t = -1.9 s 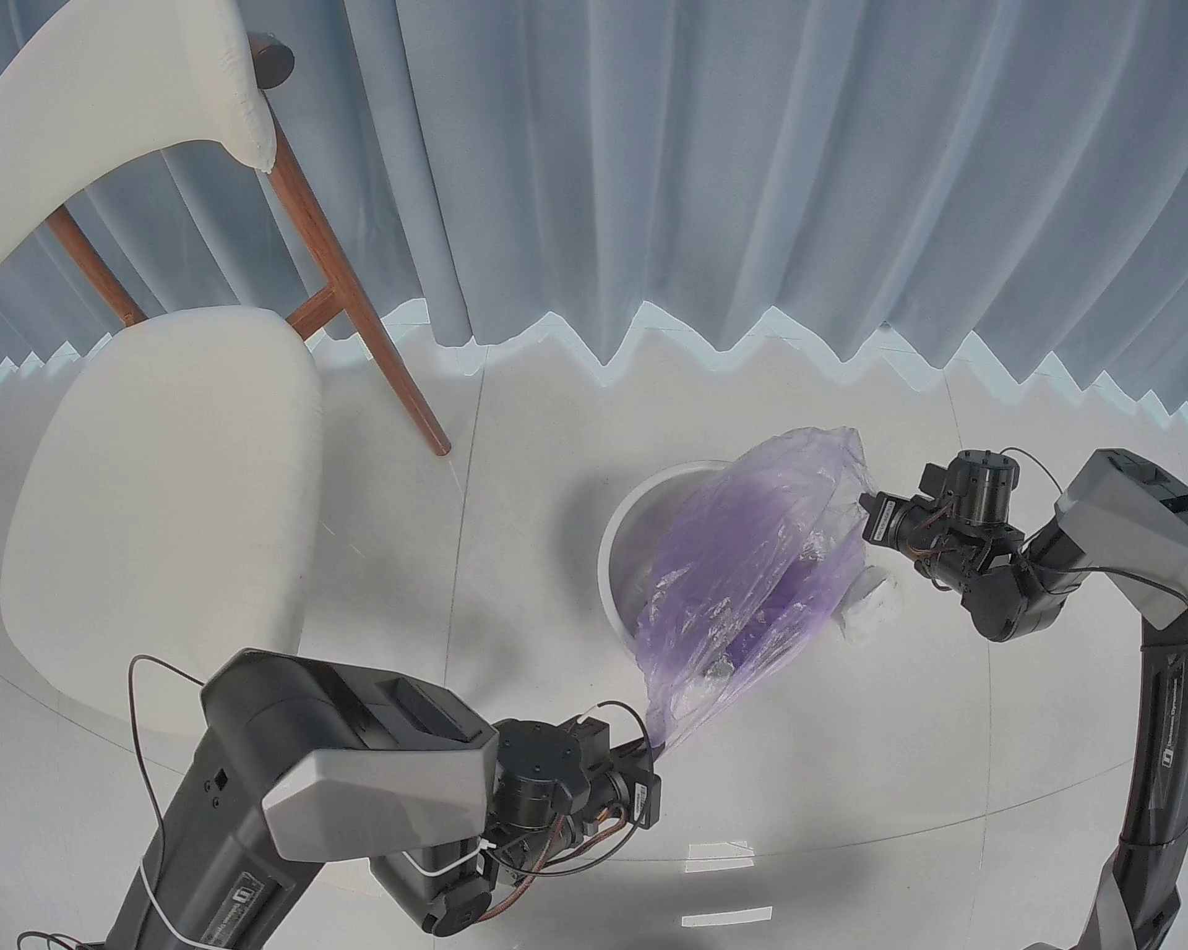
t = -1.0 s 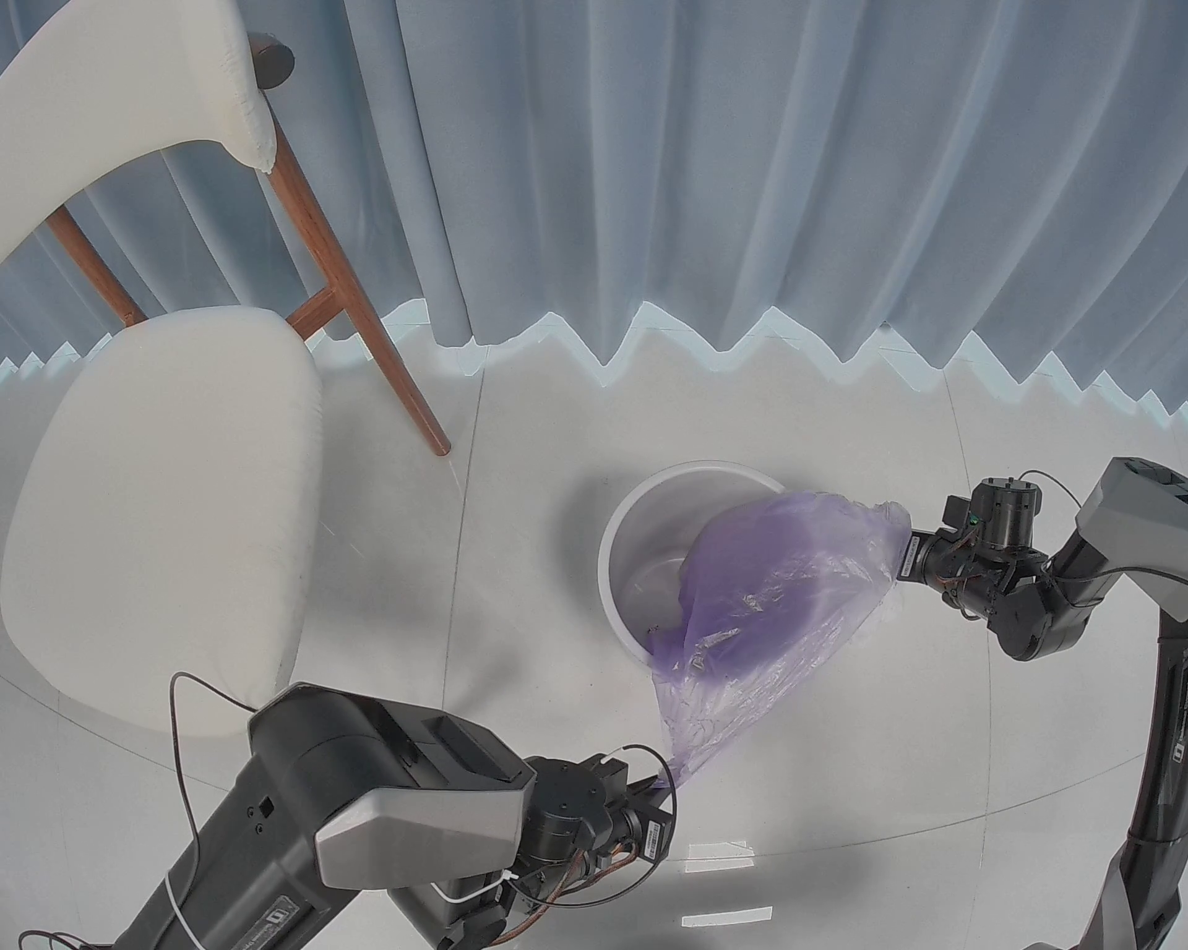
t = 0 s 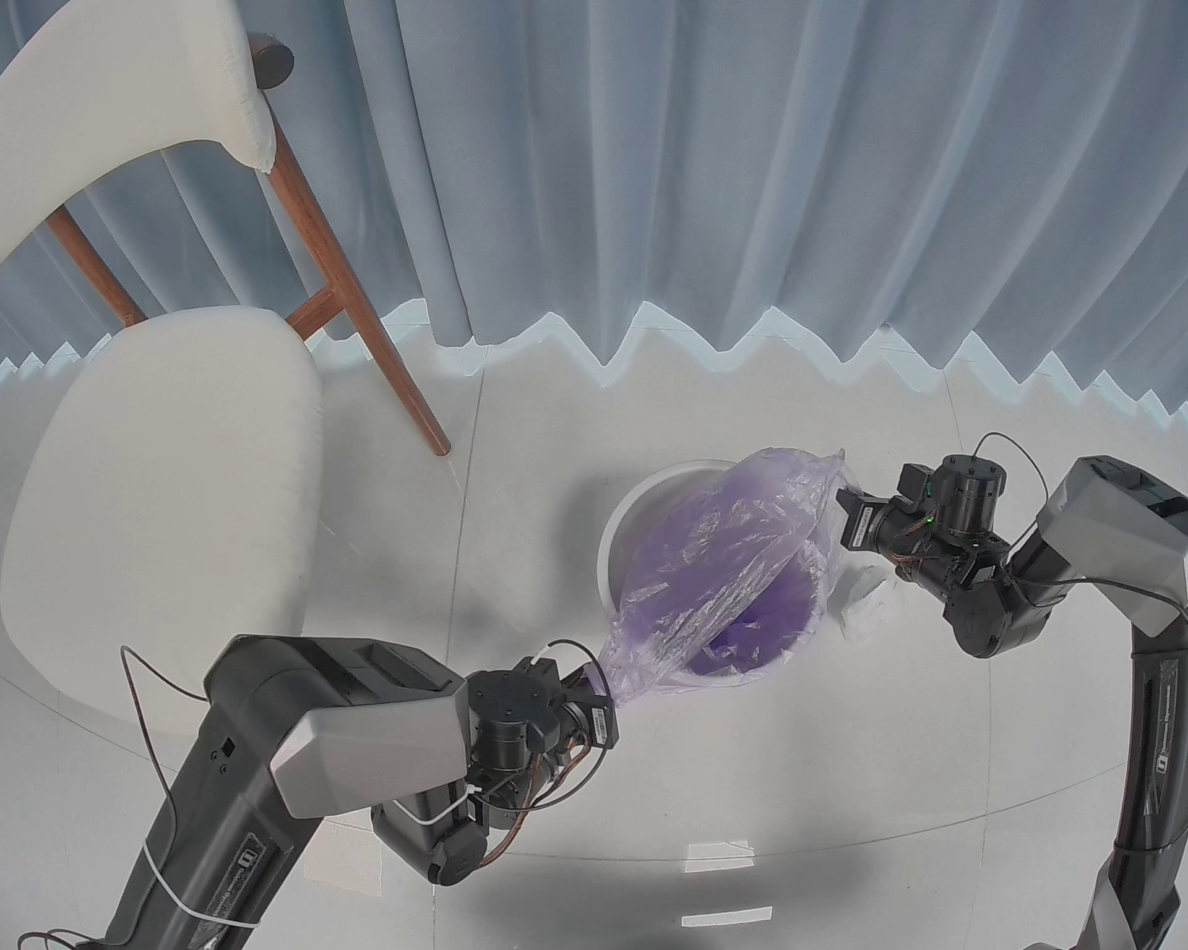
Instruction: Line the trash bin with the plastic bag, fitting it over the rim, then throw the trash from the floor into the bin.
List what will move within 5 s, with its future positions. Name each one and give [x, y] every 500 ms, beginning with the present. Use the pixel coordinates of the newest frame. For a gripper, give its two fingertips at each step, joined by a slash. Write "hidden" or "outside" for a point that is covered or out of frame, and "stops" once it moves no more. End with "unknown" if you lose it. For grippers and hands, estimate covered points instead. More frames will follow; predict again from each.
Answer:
purple plastic bag: [728, 572] [730, 577] [731, 578] [731, 579] [731, 579] [731, 579] [731, 579] [730, 581] [724, 581] [710, 568] [706, 561]
robot's left gripper: [592, 666]/[596, 667] [586, 664]/[590, 665] [528, 674]/[612, 687] [533, 656]/[624, 719] [592, 523]/[678, 601] [571, 561]/[658, 643] [636, 528]/[713, 616] [664, 544]/[727, 620] [640, 527]/[644, 530] [605, 443]/[609, 444] [586, 440]/[589, 439]
robot's right gripper: [840, 497]/[847, 497] [828, 502]/[889, 508] [874, 465]/[927, 483] [912, 429]/[961, 452] [946, 379]/[992, 409] [951, 374]/[996, 404] [942, 386]/[989, 415] [927, 407]/[976, 433] [921, 414]/[971, 438] [913, 425]/[964, 447] [905, 436]/[957, 455]

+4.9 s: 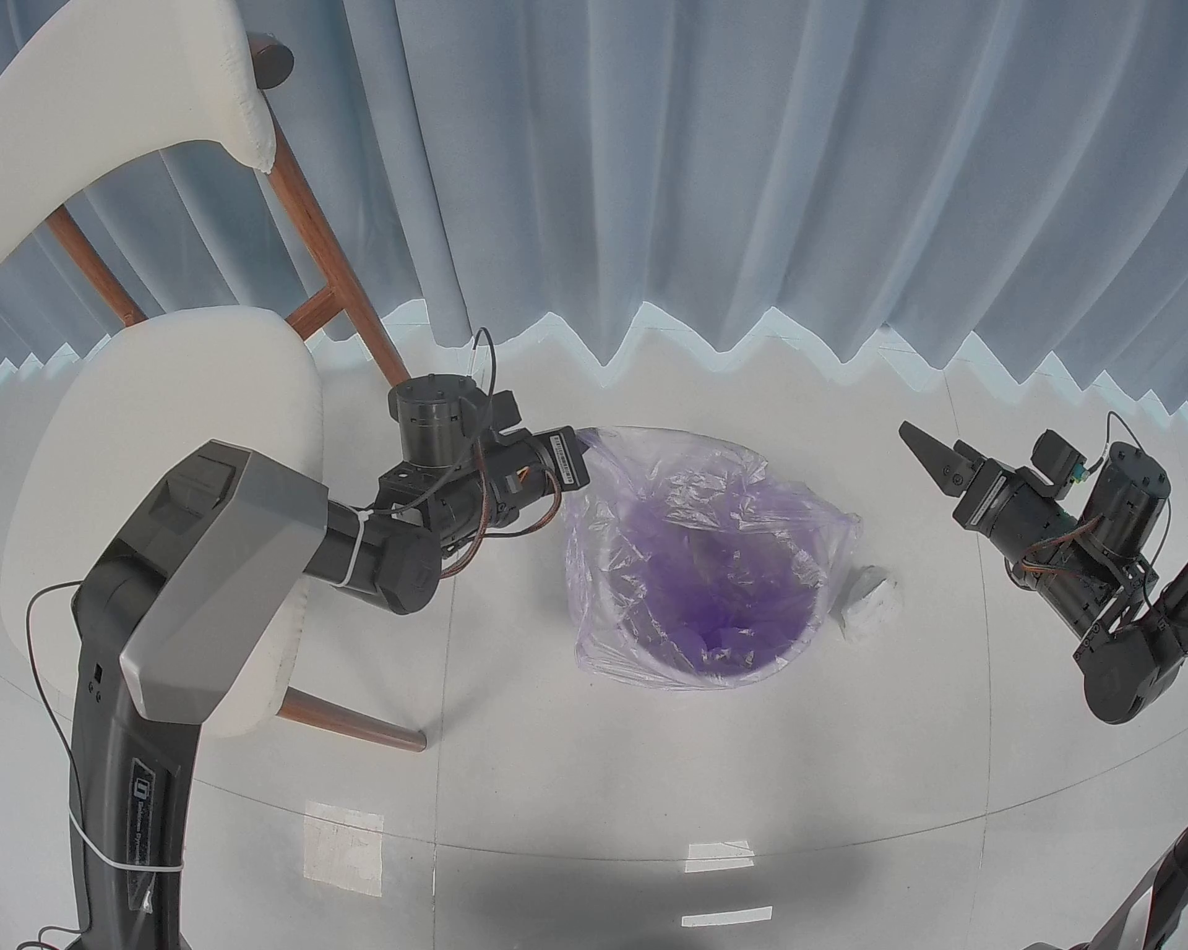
robot's left gripper: [588, 435]/[592, 435] [595, 454]/[598, 453] [596, 461]/[600, 460] [599, 469]/[602, 468] [603, 460]/[606, 459] [610, 460]/[613, 459] [607, 462]/[610, 461] [599, 456]/[602, 456] [609, 450]/[612, 450] [585, 455]/[588, 455] [580, 473]/[583, 472]
robot's right gripper: [906, 434]/[958, 454] [899, 440]/[952, 458] [813, 518]/[883, 466] [750, 563]/[804, 473] [724, 570]/[775, 481] [715, 558]/[765, 476] [737, 493]/[742, 485] [740, 462]/[743, 459] [759, 389]/[761, 391] [767, 399]/[769, 402] [768, 426]/[769, 428]

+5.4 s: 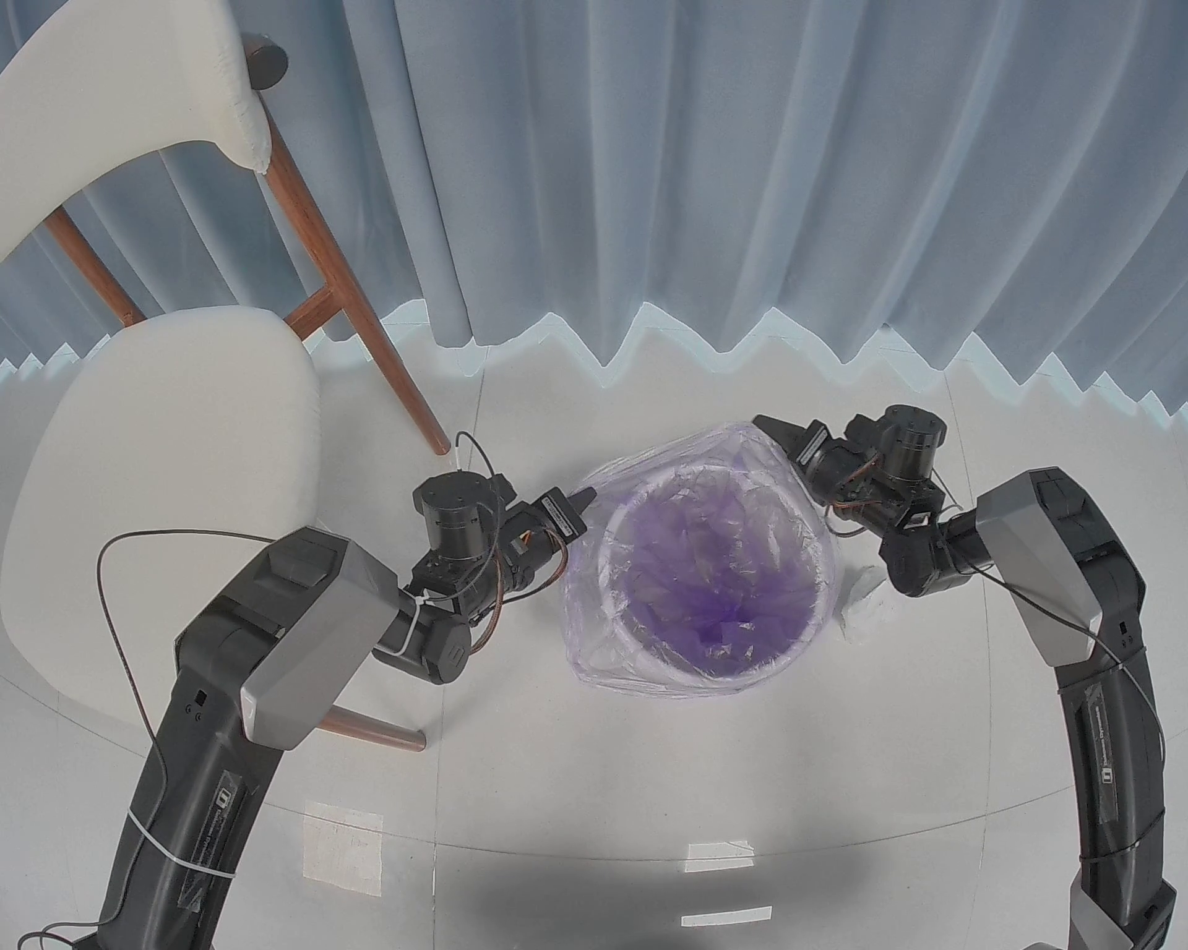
robot's left gripper: [582, 492]/[585, 490] [568, 502]/[610, 467] [566, 525]/[615, 494] [507, 534]/[575, 511] [493, 533]/[569, 519] [486, 546]/[561, 536] [478, 567]/[546, 549] [499, 598]/[564, 577] [501, 623]/[571, 611] [487, 584]/[567, 581] [502, 623]/[591, 634]
robot's right gripper: [761, 423]/[779, 448] [798, 373]/[817, 428] [865, 352]/[887, 399] [924, 377]/[943, 418] [936, 437]/[969, 459] [920, 469]/[965, 473] [905, 483]/[952, 484] [887, 506]/[935, 504] [883, 515]/[932, 509] stops

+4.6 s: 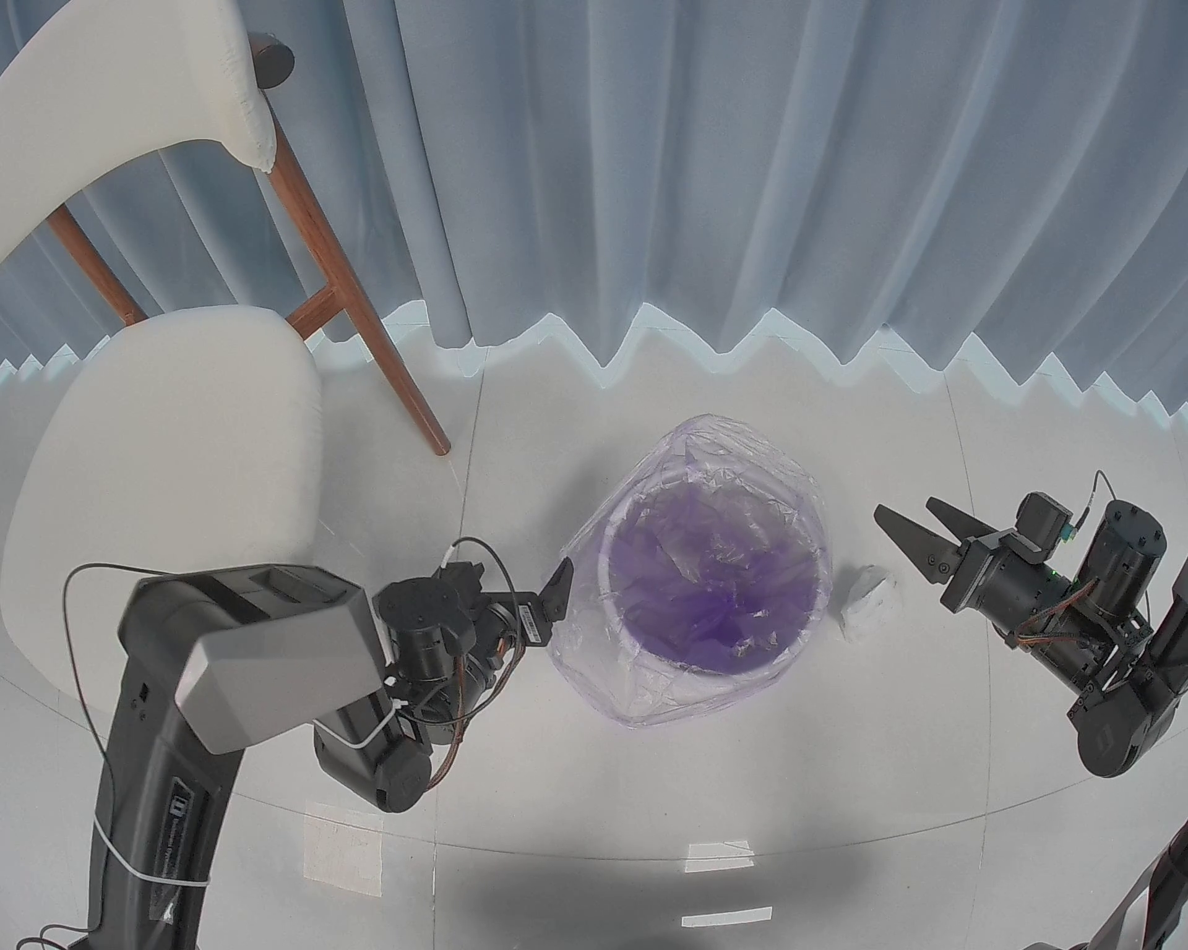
purple plastic bag: [691, 573] [689, 573] [687, 575] [687, 579] [685, 579] [685, 579] [685, 579] [684, 579] [683, 579] [606, 580] [528, 580]
crumpled white paper: [869, 605] [869, 605] [869, 605] [869, 605] [869, 605] [869, 605] [869, 605] [869, 605] [869, 605] [812, 608] [756, 611]
robot's left gripper: [482, 568]/[565, 565] [516, 640]/[604, 654] [539, 684]/[624, 700] [534, 702]/[616, 718] [529, 643]/[619, 659] [485, 438]/[599, 450] [437, 323]/[558, 333] [438, 347]/[555, 366] [415, 331]/[522, 338] [362, 318]/[454, 320] [355, 316]/[447, 315]
robot's right gripper: [882, 517]/[931, 511] [882, 519]/[933, 511] [878, 526]/[930, 516] [867, 546]/[920, 535] [862, 560]/[916, 547] [866, 569]/[923, 564] [925, 567]/[984, 574] [911, 603]/[970, 605] [869, 578]/[930, 579] [836, 557]/[898, 556] [818, 586]/[881, 576]

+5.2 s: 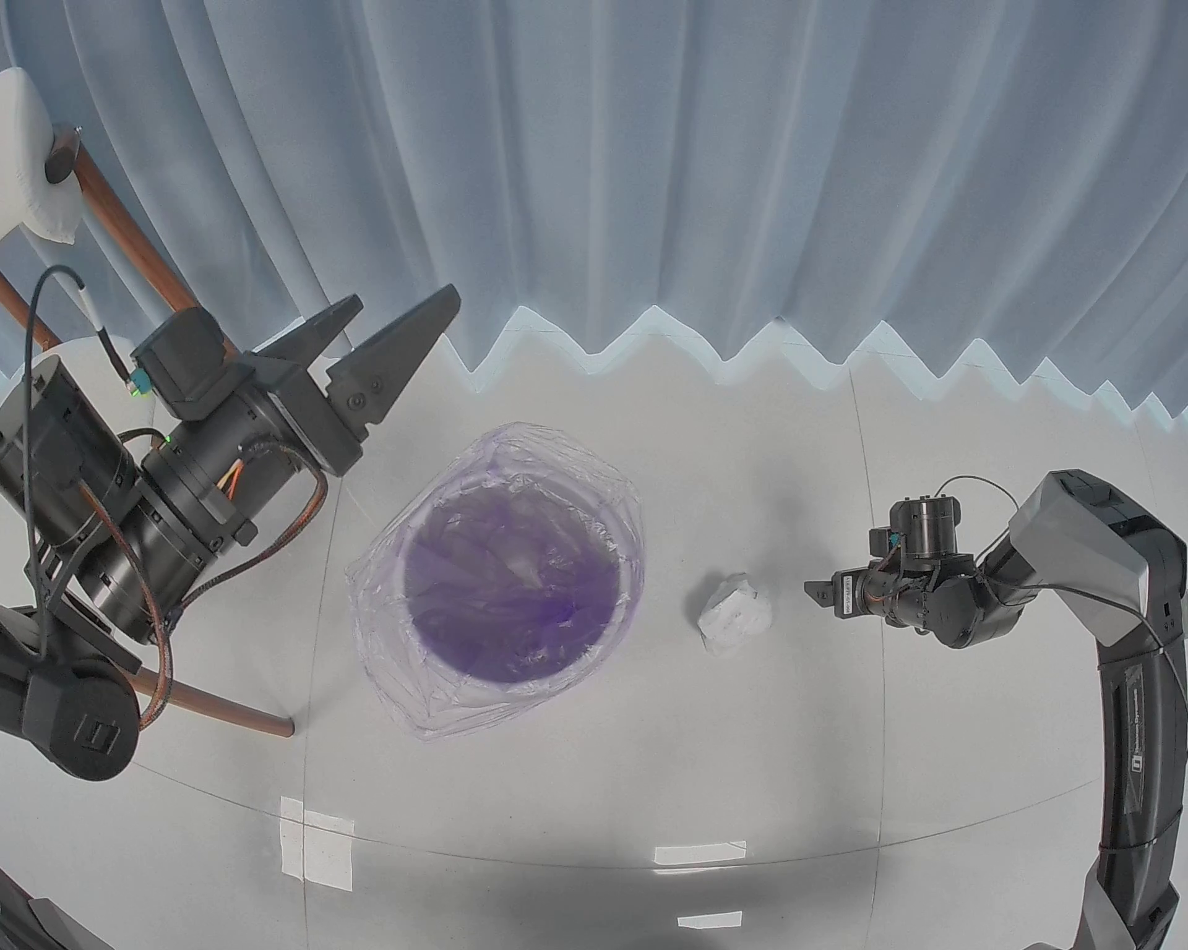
purple plastic bag: [498, 581] [486, 592] [486, 592] [486, 592] [486, 592] [486, 592] [486, 592] [496, 590] [550, 595] [604, 601] [644, 605]
crumpled white paper: [733, 612] [724, 625] [724, 625] [737, 605] [750, 585] [804, 540] [850, 477] [731, 499] [710, 516] [689, 533] [672, 552]
robot's left gripper: [354, 301]/[447, 297] [355, 310]/[448, 308] [354, 316]/[446, 314] [353, 314]/[445, 313] [348, 306]/[441, 303] [344, 305]/[436, 304] [385, 321]/[488, 322] [387, 348]/[488, 360] [390, 346]/[492, 358] [390, 327]/[493, 335] [389, 335]/[493, 345]
robot's right gripper: [809, 587]/[872, 576] [748, 606]/[813, 589] [710, 623]/[775, 603] [703, 620]/[748, 606] [731, 595]/[738, 593] [798, 523]/[806, 524] [855, 465]/[862, 467] [745, 491]/[752, 492] [690, 525]/[698, 526] [672, 551]/[680, 551] [668, 544]/[702, 544]

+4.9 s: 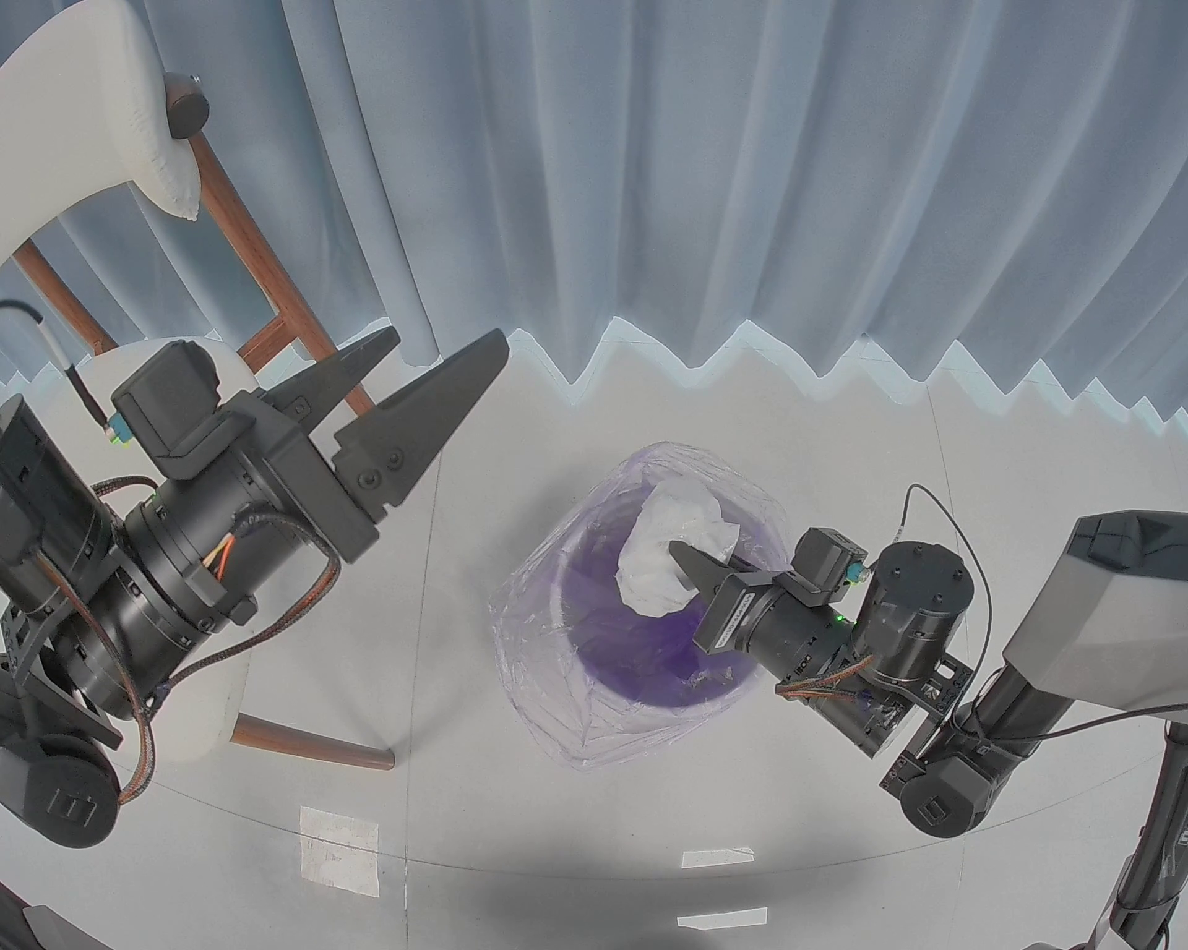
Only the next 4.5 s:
crumpled white paper: [674, 545] [666, 577] [658, 608] [651, 633] stops
robot's left gripper: [391, 334]/[494, 345] [389, 338]/[492, 348] [388, 340]/[491, 352] [264, 309]/[356, 302] [64, 405]/[124, 396] [41, 723]/[115, 771] [63, 795]/[142, 831] [51, 785]/[141, 832] [63, 803]/[149, 841] [63, 801]/[148, 841]
robot's right gripper: [678, 547]/[691, 547] [645, 532]/[725, 535] [644, 530]/[724, 533] [822, 430]/[893, 450] [1098, 509]/[1135, 516] [1136, 751]/outside [1117, 795]/[1180, 754] stops

